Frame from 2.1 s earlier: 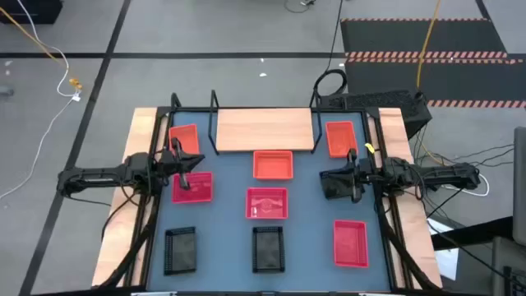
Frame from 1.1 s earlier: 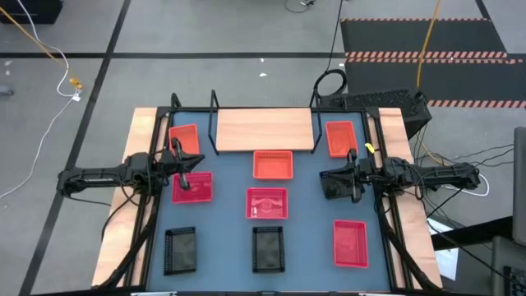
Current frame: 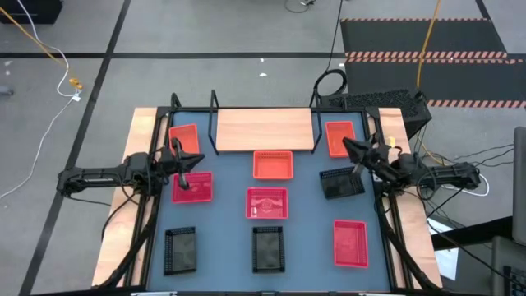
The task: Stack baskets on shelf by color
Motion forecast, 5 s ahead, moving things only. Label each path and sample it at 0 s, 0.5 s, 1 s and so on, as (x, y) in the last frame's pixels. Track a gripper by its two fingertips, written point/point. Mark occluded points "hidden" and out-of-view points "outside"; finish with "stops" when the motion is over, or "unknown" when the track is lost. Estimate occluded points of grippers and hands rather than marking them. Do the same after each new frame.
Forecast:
robot's left gripper: (204, 156)/(204, 156) (205, 157)/(205, 157) (200, 151)/(201, 156) (199, 147)/(204, 155) (196, 153)/(202, 161) (192, 148)/(198, 154) (192, 147)/(198, 153) (192, 146)/(200, 154) (193, 145)/(201, 153) (196, 144)/(204, 152) (199, 141)/(207, 149)
robot's right gripper: (341, 142)/(342, 141) (335, 145)/(335, 144) (324, 161)/(324, 159) (316, 164)/(318, 157) (314, 169)/(316, 162) (314, 169)/(315, 162) (314, 169)/(315, 162) (314, 165)/(317, 159) (324, 151)/(328, 145) (331, 157)/(334, 150) (333, 154)/(337, 146)

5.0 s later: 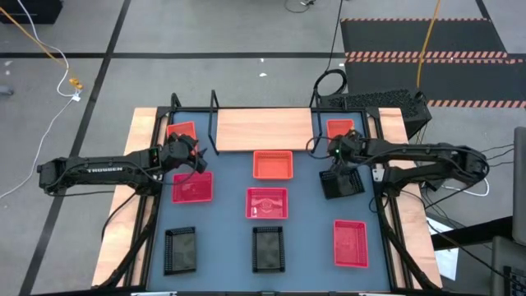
orange basket: (342, 137) (347, 133) (341, 105) (319, 101) (293, 115) (275, 117) (269, 124) stops
robot's right gripper: (333, 154)/(337, 146) (332, 147)/(333, 147) (330, 117)/(330, 117) (290, 115)/(290, 115) (281, 131)/(281, 131) (264, 131)/(264, 131) (260, 139)/(260, 139) (260, 142)/(261, 136) (290, 155)/(286, 146) (292, 164)/(286, 159) (302, 158)/(303, 149)

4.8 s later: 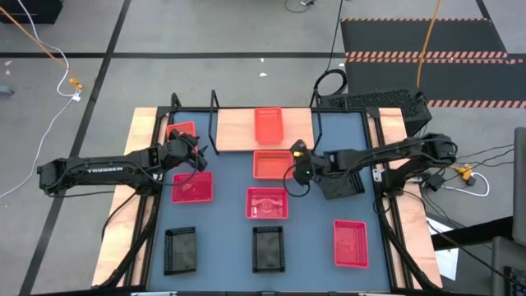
black basket: (342, 183) (342, 183) (342, 182) (345, 180) (342, 168) (324, 150) (306, 133) (296, 122) (297, 123) stops
robot's left gripper: (200, 138)/(208, 146) (199, 140)/(207, 147) (199, 141)/(207, 149) (199, 141)/(207, 148) (200, 140)/(208, 147) (201, 142)/(209, 149) (201, 145)/(209, 153) (199, 147)/(207, 154) stops
robot's right gripper: (297, 159)/(293, 152) (313, 178)/(317, 171) (319, 184)/(325, 178) (320, 184)/(325, 178) (327, 174)/(328, 173) (318, 126)/(318, 126) (284, 135)/(284, 135) (291, 138)/(291, 138) (292, 139)/(292, 139) (290, 140)/(290, 139) (290, 144)/(291, 137)

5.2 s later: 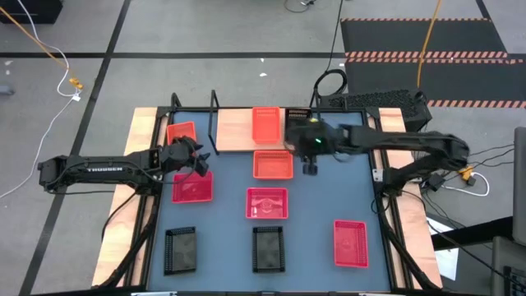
pink basket: (350, 243) (350, 243) (350, 243) (350, 243) (351, 244) (355, 245) (358, 240) (353, 232) (356, 224) (315, 207) (278, 160)
robot's left gripper: (204, 146)/(211, 153) (220, 154)/(222, 166) (221, 157)/(220, 172) (219, 154)/(219, 169) (226, 156)/(226, 171) (227, 153)/(228, 168) (228, 153)/(228, 168) (228, 153)/(228, 168) (228, 152)/(229, 167) (226, 142)/(229, 156) (213, 151)/(218, 162)
robot's right gripper: (293, 152)/(294, 144) (324, 221)/(324, 214) (342, 257)/(343, 249) (343, 270)/(343, 264) (341, 269)/(342, 264) (345, 271)/(345, 267) (347, 266)/(347, 261) (346, 257)/(346, 252) (346, 246)/(346, 245) (318, 232)/(318, 232) (280, 175)/(280, 175)

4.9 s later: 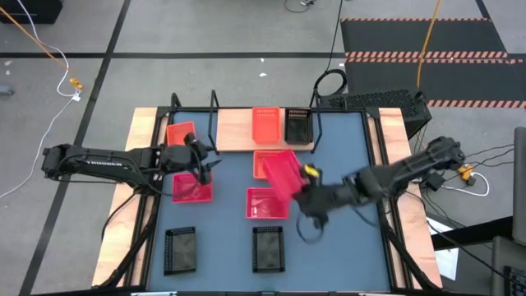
pink basket: (284, 174) (252, 104) (234, 113) (235, 125) stops
robot's left gripper: (216, 149)/(220, 161) (207, 154)/(214, 163) (204, 156)/(210, 165) (203, 154)/(209, 163) (202, 156)/(208, 165) (202, 158)/(208, 167) (202, 158)/(208, 167) (201, 157)/(208, 166) (203, 159)/(209, 168) (214, 160)/(220, 170) (216, 164)/(222, 174)
robot's right gripper: (291, 192)/(291, 192) (249, 127)/(249, 126) (230, 131)/(230, 131) (230, 140)/(230, 140) (230, 143)/(231, 140) (231, 142)/(232, 137) (230, 146)/(230, 141) (230, 145)/(230, 140) (275, 169)/(275, 164) (299, 184)/(297, 179) (290, 225)/(286, 221)

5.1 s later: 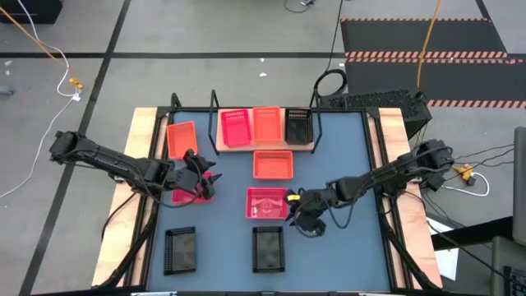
black basket: (268, 249) (268, 249) (268, 249) (269, 248) (270, 247) (269, 249) (267, 241) (276, 146) (291, 116) (299, 120) (300, 126)
robot's left gripper: (216, 164)/(222, 175) (225, 171)/(229, 182) (234, 217)/(231, 232) (235, 243)/(231, 259) (236, 241)/(233, 256) (235, 239)/(232, 254) (234, 238)/(232, 253) (238, 212)/(238, 225) (243, 187)/(245, 200) (247, 181)/(249, 193) (248, 179)/(251, 192)
robot's right gripper: (287, 225)/(284, 221) (283, 235)/(280, 229) (278, 266)/(276, 260) (270, 274)/(269, 268) (276, 279)/(274, 273) (283, 271)/(281, 265) (284, 269)/(283, 269) (294, 149)/(294, 149) (304, 131)/(304, 131) (309, 139)/(309, 139) (310, 142)/(310, 142)

